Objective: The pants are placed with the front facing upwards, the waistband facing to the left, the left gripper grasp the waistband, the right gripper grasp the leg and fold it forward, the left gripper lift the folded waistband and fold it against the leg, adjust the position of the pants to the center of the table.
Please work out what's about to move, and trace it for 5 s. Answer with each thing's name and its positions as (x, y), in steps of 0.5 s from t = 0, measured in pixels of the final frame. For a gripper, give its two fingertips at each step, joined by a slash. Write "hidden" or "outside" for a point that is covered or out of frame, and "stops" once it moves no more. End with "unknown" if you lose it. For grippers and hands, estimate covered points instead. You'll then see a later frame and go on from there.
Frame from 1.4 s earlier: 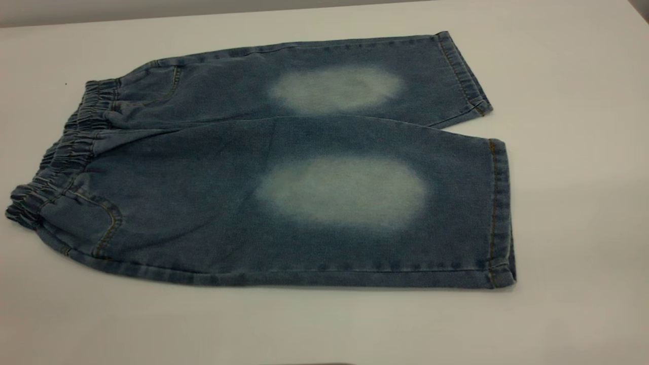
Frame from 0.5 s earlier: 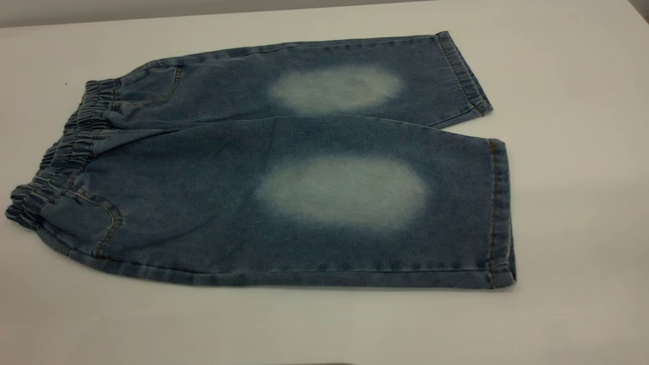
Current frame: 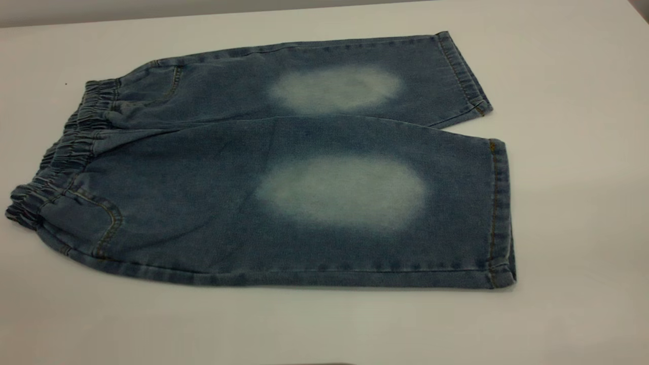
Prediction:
robot's left gripper: outside outside outside outside outside outside outside/(25, 198) outside/(46, 192) (11, 231)/(57, 209) (39, 217)/(46, 214) (15, 158)/(22, 155)
robot's right gripper: outside outside outside outside (570, 131)/(618, 143) (544, 117)/(590, 132) (544, 112)/(590, 126) (546, 107)/(592, 122) (545, 107)/(592, 121) (540, 128)/(586, 146) (506, 242)/(551, 270)

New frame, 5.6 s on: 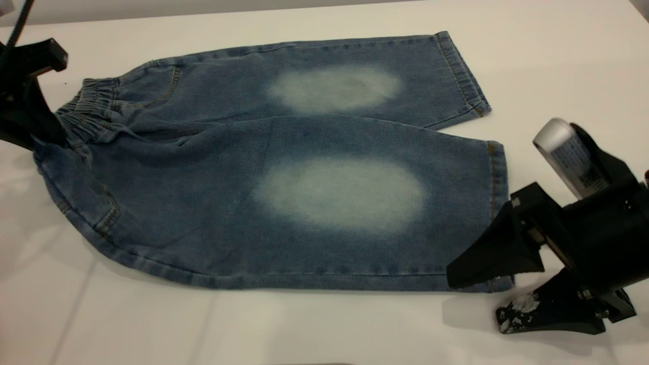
blue denim pants: (284, 165) (282, 161) (281, 158) (281, 158) (282, 158) (282, 159) (282, 160) (282, 161) (282, 163) (273, 181) (246, 185)
robot's left gripper: (51, 154)/(58, 152) (55, 154)/(62, 151) (56, 154)/(63, 151) (56, 153)/(63, 151) (56, 153)/(64, 151) (56, 153)/(64, 150) (56, 153)/(64, 150) (56, 153)/(64, 150) (55, 157)/(63, 154) (35, 208)/(43, 205) (1, 203)/(11, 200)
robot's right gripper: (457, 281)/(491, 315) (437, 255)/(467, 285) (438, 248)/(466, 274) (474, 241)/(506, 267) (482, 250)/(516, 274) (464, 209)/(493, 233) (466, 216)/(495, 238) (454, 220)/(477, 242) (474, 245)/(476, 246) (499, 211)/(501, 212) (508, 129)/(510, 131)

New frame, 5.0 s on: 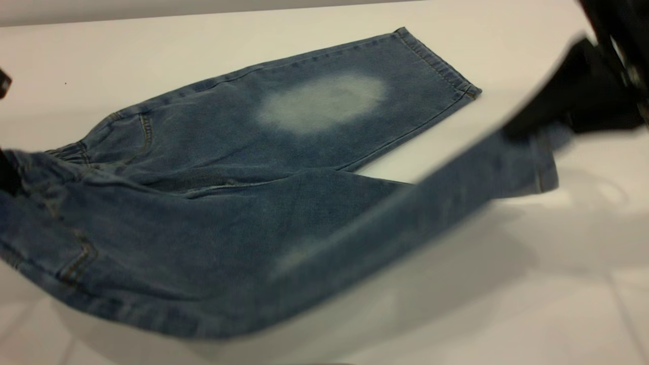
blue denim pants: (242, 189) (280, 140) (249, 115) (228, 99) (231, 103) (234, 107) stops
robot's left gripper: outside/(9, 204) (41, 134)/(49, 127) (35, 73)/(39, 64) (16, 91)/(18, 81) (12, 138)/(13, 129) (34, 122)/(38, 113) (52, 123)/(59, 115) (60, 128)/(87, 110) (25, 71)/(66, 49) (28, 27)/(66, 3) outside
robot's right gripper: (511, 142)/(512, 144) (473, 50)/(475, 52) (455, 16)/(456, 18) (446, 35)/(447, 37) (454, 47)/(455, 49) (457, 44)/(458, 46) (453, 50)/(454, 52) (447, 60)/(448, 62) (440, 70)/(442, 72) (436, 83)/(438, 87) (420, 94)/(423, 98)

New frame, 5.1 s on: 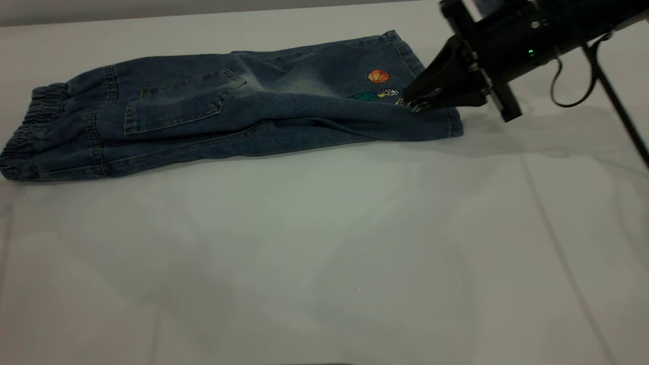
blue denim pants: (235, 106) (235, 106) (235, 106) (235, 106) (239, 105) (255, 98) (234, 101) (213, 103) (187, 103) (190, 113) (208, 117)
robot's left gripper: outside outside outside/(0, 165) outside/(26, 154) (14, 193)/(44, 159) (38, 191)/(55, 162) (44, 182)/(47, 178) outside outside outside outside
robot's right gripper: (407, 99)/(410, 104) (380, 112)/(384, 117) (378, 113)/(382, 118) (378, 113)/(383, 118) (378, 113)/(383, 119) (378, 112)/(383, 119) (377, 112)/(383, 119) (324, 39)/(330, 47) (205, 61)/(225, 63) (209, 119)/(237, 116) (222, 114)/(248, 109)

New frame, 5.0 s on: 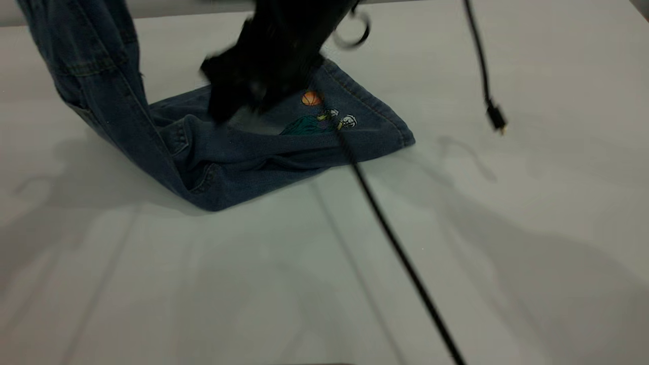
blue denim pants: (208, 117) (237, 118) (250, 120) (257, 124) (263, 127) (268, 130) (273, 132) (285, 136) (338, 128) (355, 126) (355, 126)
robot's left gripper: outside outside outside (309, 44)/(334, 39) outside outside outside outside outside outside outside
robot's right gripper: (222, 114)/(248, 109) outside outside outside outside (232, 29)/(266, 24) (254, 136)/(280, 118) (277, 163)/(307, 151) (339, 145)/(371, 150) (345, 104)/(379, 108) outside

